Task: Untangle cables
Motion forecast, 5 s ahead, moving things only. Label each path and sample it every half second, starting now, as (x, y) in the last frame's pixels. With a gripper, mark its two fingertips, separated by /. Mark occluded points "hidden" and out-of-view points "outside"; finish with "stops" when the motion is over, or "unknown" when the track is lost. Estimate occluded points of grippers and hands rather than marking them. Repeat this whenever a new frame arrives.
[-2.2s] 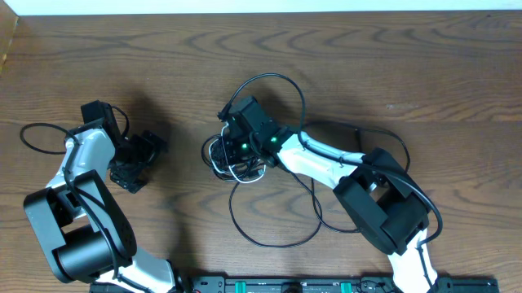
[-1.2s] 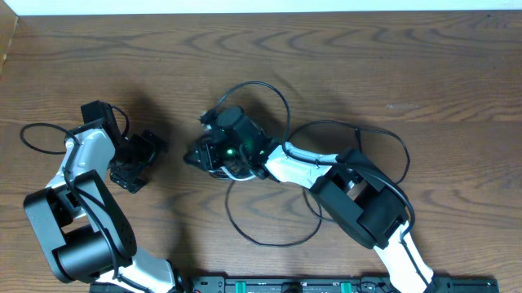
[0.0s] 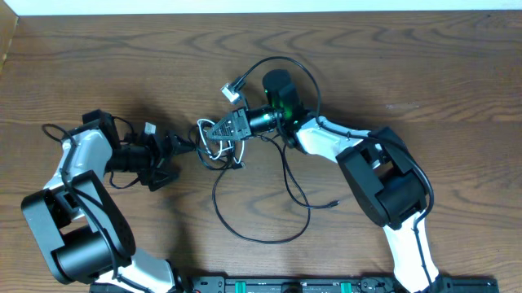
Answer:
robot's left gripper: (179, 173)/(195, 148) (181, 161)/(195, 142) (190, 148)/(208, 134) (196, 155)/(216, 143) (186, 151)/(201, 137) (188, 153)/(201, 143) (195, 152)/(209, 143) (194, 152)/(208, 144) (195, 149)/(205, 144) (198, 149)/(200, 148) (197, 154)/(198, 154)
robot's right gripper: (210, 134)/(210, 134) (225, 135)/(225, 135) (228, 133)/(228, 133) (228, 133)/(228, 133) (228, 133)/(228, 133) (228, 133)/(228, 133) (228, 133)/(228, 133) (228, 133)/(228, 133) (228, 133)/(228, 133) (227, 132)/(227, 132) (224, 118)/(224, 118)

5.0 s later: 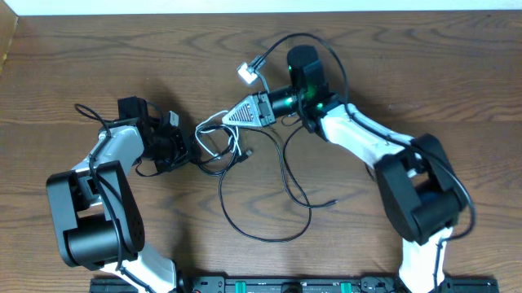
white cable: (219, 136) (214, 135) (212, 145) (212, 146) (212, 146) (211, 146) (209, 147) (206, 148) (204, 149) (205, 148) (207, 144)
robot's right gripper: (224, 119)/(224, 119) (234, 99)/(234, 99) (266, 98)/(266, 95) (235, 128)/(256, 118) (212, 146)/(229, 138) (197, 157)/(203, 152) (194, 157)/(194, 157) (188, 164)/(188, 162) (180, 167)/(180, 163) (178, 162)/(178, 158) (182, 150)/(182, 150)

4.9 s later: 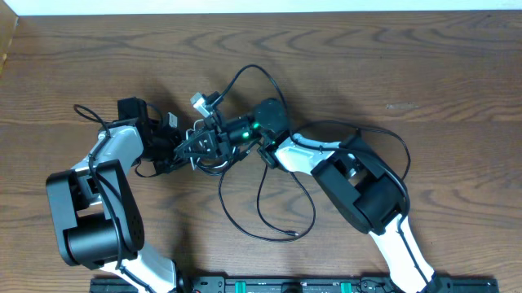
white cable: (206, 145) (210, 142) (219, 138) (232, 136) (227, 143) (229, 144) (236, 141) (238, 139) (245, 137) (254, 139) (255, 141)
coiled black cable: (228, 161) (228, 161) (226, 161) (224, 161) (227, 161) (228, 160) (228, 160) (231, 160) (241, 160) (248, 160) (249, 160)
robot's left gripper: (196, 156)/(197, 155) (196, 156)/(197, 155) (197, 156)/(198, 155) (197, 156)/(198, 155) (198, 155)/(199, 155) (197, 156)/(197, 155) (196, 156)/(197, 155) (197, 156)/(198, 155) (212, 155)/(219, 152) (225, 151)/(230, 151) (227, 151)/(231, 150)
robot's right gripper: (178, 151)/(178, 151) (196, 137)/(196, 137) (210, 133)/(210, 133) (246, 112)/(246, 112) (311, 83)/(311, 83) (358, 82)/(358, 82) (329, 105)/(322, 100) (302, 94)/(300, 97) (285, 126)/(307, 128) (270, 125)/(298, 112) (256, 121)/(279, 97)

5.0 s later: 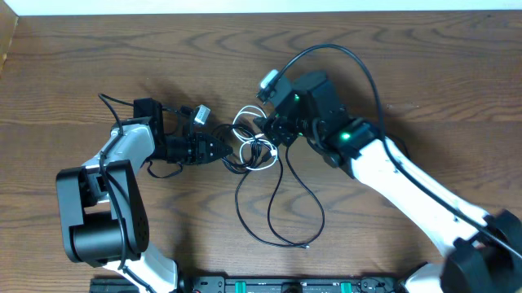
white cable: (255, 141) (255, 141) (255, 141) (255, 141) (255, 138) (259, 124) (263, 111) (271, 119) (279, 128) (281, 126) (304, 119)
coiled black cable: (249, 160) (249, 160) (249, 160) (249, 160) (249, 157) (251, 143) (253, 128) (259, 130) (264, 133) stops
thin uncoiled black cable: (318, 177) (318, 177) (318, 177) (318, 177) (317, 175) (314, 168) (311, 161) stops
robot's left gripper: (227, 151)/(231, 150) (227, 151)/(231, 150) (227, 151)/(231, 150) (227, 151)/(231, 150) (227, 151)/(231, 150) (226, 151)/(233, 150) (225, 151)/(234, 150) (225, 151)/(235, 150) (238, 161)/(244, 148) (249, 168)/(256, 149) (233, 181)/(246, 166)
robot's right gripper: (256, 121)/(279, 97) (241, 132)/(253, 106) (244, 121)/(250, 106) (242, 121)/(248, 104) (241, 120)/(246, 107) (237, 113)/(237, 113) (261, 73)/(261, 73) (282, 81)/(282, 81) (273, 111)/(273, 111) (267, 108)/(267, 108) (319, 87)/(319, 87)

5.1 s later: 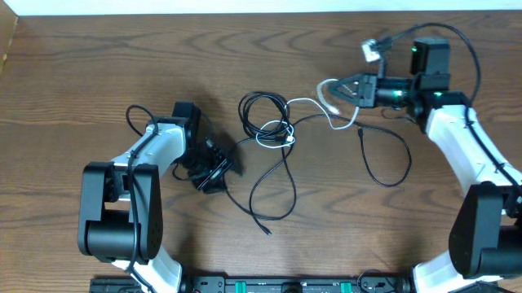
white cable: (310, 118) (343, 115) (355, 126) (359, 133) (350, 135) (341, 136) stops
robot's left gripper: (227, 187)/(241, 173) (198, 197)/(229, 178) stops
robot's right gripper: (330, 87)/(330, 87) (404, 67)/(404, 67) (480, 78)/(480, 78) (455, 97)/(455, 97) (429, 106)/(433, 108) (401, 99)/(427, 106) (294, 128)/(312, 114) (278, 143)/(285, 133) (267, 148)/(275, 138) (265, 154)/(271, 145) (265, 152)/(265, 152)

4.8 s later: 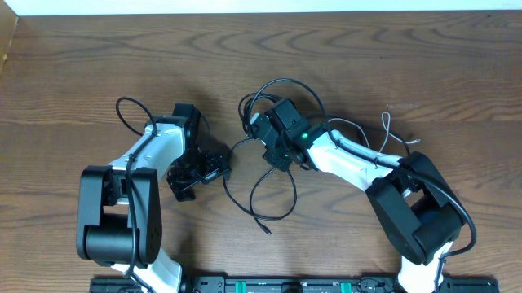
white cable: (338, 137) (339, 135) (322, 127) (332, 104) (379, 85) (457, 119) (476, 128) (472, 128) (467, 129) (469, 126) (473, 122)
coiled black cable: (266, 133) (266, 133) (261, 143) (270, 154) (280, 159) stops
thin uncoiled black cable: (310, 163) (310, 163) (310, 168) (308, 172) stops
robot's right gripper: (270, 150)/(270, 150) (266, 144)/(266, 144) (278, 136)/(278, 136) (333, 101)/(333, 101) (430, 24)/(430, 24) outside outside (486, 112)/(512, 138) (471, 126)/(499, 152) (485, 141)/(485, 141) (498, 131)/(518, 153)

